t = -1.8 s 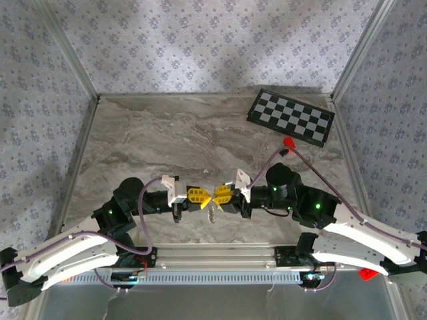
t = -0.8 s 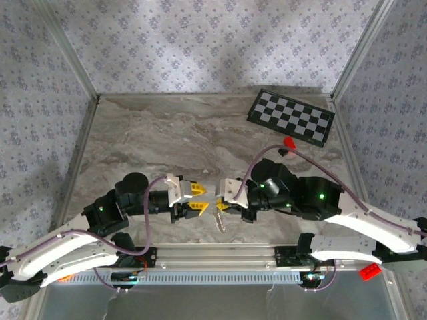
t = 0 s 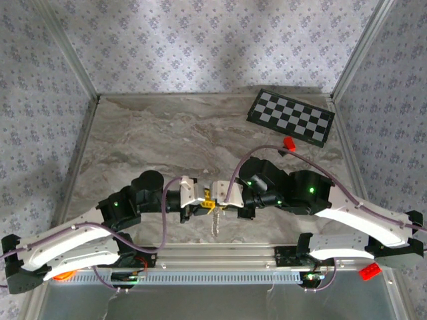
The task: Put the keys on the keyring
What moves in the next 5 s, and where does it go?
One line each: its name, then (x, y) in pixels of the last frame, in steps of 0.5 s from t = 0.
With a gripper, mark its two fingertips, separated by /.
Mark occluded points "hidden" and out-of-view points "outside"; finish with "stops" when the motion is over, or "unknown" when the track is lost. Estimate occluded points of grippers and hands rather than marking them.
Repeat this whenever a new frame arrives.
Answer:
metal keyring holder with rings: (214, 213) (214, 213) (216, 208) (217, 206) (219, 206) (219, 204) (215, 199) (216, 200) (218, 206) (221, 210) (222, 206)
key with green tag: (223, 211) (220, 211) (219, 213) (219, 211) (220, 209) (222, 206) (222, 202) (222, 203) (222, 207) (224, 211) (225, 207)
robot's right gripper: (220, 203)/(220, 203) (217, 207)/(217, 201) (221, 212)/(222, 197) (218, 207)/(219, 195) (219, 203)/(219, 198) (221, 199)/(222, 199) (219, 192)/(219, 192) (220, 196)/(220, 196) (219, 204)/(219, 200) (223, 206)/(223, 200) (223, 201)/(223, 200)

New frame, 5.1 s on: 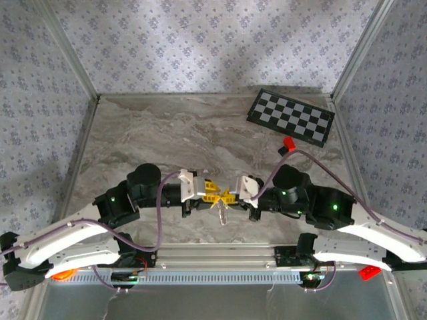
metal keyring holder with rings: (222, 205) (216, 204) (216, 201) (217, 200) (215, 201) stops
robot's left gripper: (220, 189)/(220, 195) (216, 194)/(216, 194) (214, 189)/(214, 189) (213, 190)/(213, 190) (213, 191)/(213, 191) (213, 192)/(213, 192) stops
robot's right gripper: (222, 198)/(222, 198) (220, 198)/(220, 198) (222, 204)/(224, 194) (222, 207)/(225, 191) (221, 197)/(222, 188) (221, 192)/(221, 192) (222, 194)/(222, 193) (222, 196)/(223, 193) (225, 194)/(225, 194) (221, 198)/(221, 197) (221, 204)/(222, 194)

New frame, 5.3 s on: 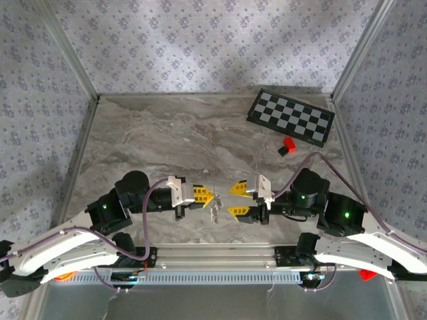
robot's left gripper: (213, 195)/(213, 195) (211, 196)/(211, 196) (211, 196)/(211, 196) (209, 185)/(211, 196) (208, 188)/(210, 198) (211, 186)/(213, 195) (212, 188)/(213, 191) (210, 193)/(210, 193) (214, 196)/(214, 196) (214, 193)/(214, 194) (208, 182)/(210, 191)
robot's right gripper: (227, 208)/(228, 193) (218, 203)/(221, 190) (215, 198)/(216, 195) (218, 196)/(218, 196) (218, 195)/(218, 195) (217, 196)/(217, 195) (216, 193)/(216, 193) (216, 201)/(216, 194) (217, 201)/(218, 194) (219, 196)/(219, 196) (222, 185)/(222, 185)

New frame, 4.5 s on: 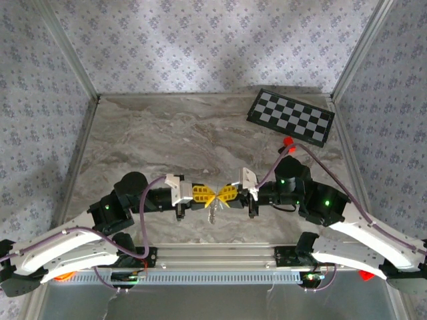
robot's left gripper: (214, 193)/(214, 194) (208, 182)/(210, 191) (212, 179)/(214, 187) (213, 181)/(215, 187) (216, 187)/(216, 187) (214, 190)/(214, 190) (215, 193)/(215, 194) stops
robot's right gripper: (219, 196)/(219, 196) (221, 185)/(221, 185) (221, 190)/(221, 190) (219, 190)/(219, 190) (220, 190)/(220, 190) (223, 197)/(224, 190) (224, 200)/(225, 191) (221, 194)/(221, 191) (221, 195)/(221, 192) (219, 198)/(219, 196) (224, 201)/(225, 192)

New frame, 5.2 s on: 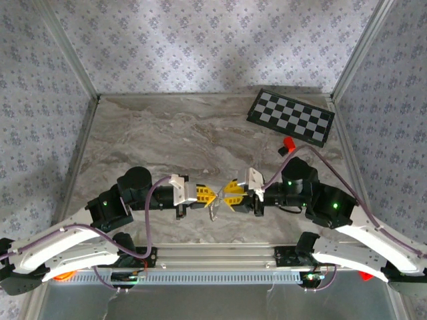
key with green tag: (220, 199) (218, 202) (218, 204) (220, 205) (225, 199) (222, 201) (222, 201) (219, 202) (217, 205) stops
robot's left gripper: (215, 195)/(215, 195) (215, 195)/(215, 196) (215, 197)/(215, 197) (215, 195)/(215, 196) (209, 186)/(211, 196) (212, 185)/(214, 194) (215, 190)/(215, 191) (214, 193)/(214, 193) (214, 197)/(214, 197) stops
robot's right gripper: (224, 200)/(225, 191) (218, 198)/(218, 192) (216, 200)/(216, 195) (219, 198)/(219, 197) (221, 192)/(221, 192) (218, 194)/(218, 194) (218, 194)/(218, 194) (217, 200)/(217, 195) (218, 204)/(218, 199) (221, 204)/(221, 203) (224, 209)/(224, 201)

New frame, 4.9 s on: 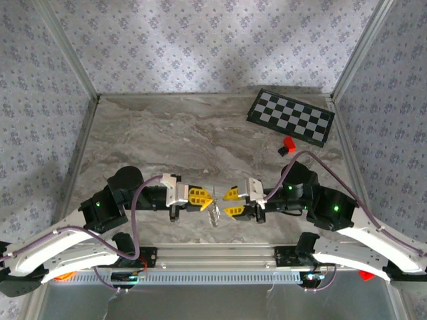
metal keyring holder with rings: (214, 206) (212, 208) (213, 208) (212, 204) (214, 202) (213, 202) (215, 203) (220, 205) (218, 203) (218, 190) (219, 181)
key with green tag: (217, 207) (216, 208) (216, 206) (217, 203) (220, 201) (220, 201) (223, 201) (225, 201) (225, 195) hidden hidden
robot's left gripper: (212, 198)/(212, 198) (212, 199)/(212, 199) (212, 198)/(212, 199) (213, 193)/(213, 193) (213, 191)/(213, 191) (213, 193)/(213, 193) (215, 195)/(215, 195) (218, 197)/(218, 197) (215, 191)/(215, 191) (212, 187)/(216, 199) (200, 178)/(212, 205)
robot's right gripper: (224, 210)/(224, 200) (220, 214)/(219, 203) (216, 212)/(216, 200) (215, 206)/(216, 199) (219, 197)/(219, 196) (220, 200)/(220, 200) (223, 199)/(223, 199) (225, 198)/(225, 198) (226, 190)/(226, 190) (225, 179)/(225, 178) (226, 166)/(226, 166)

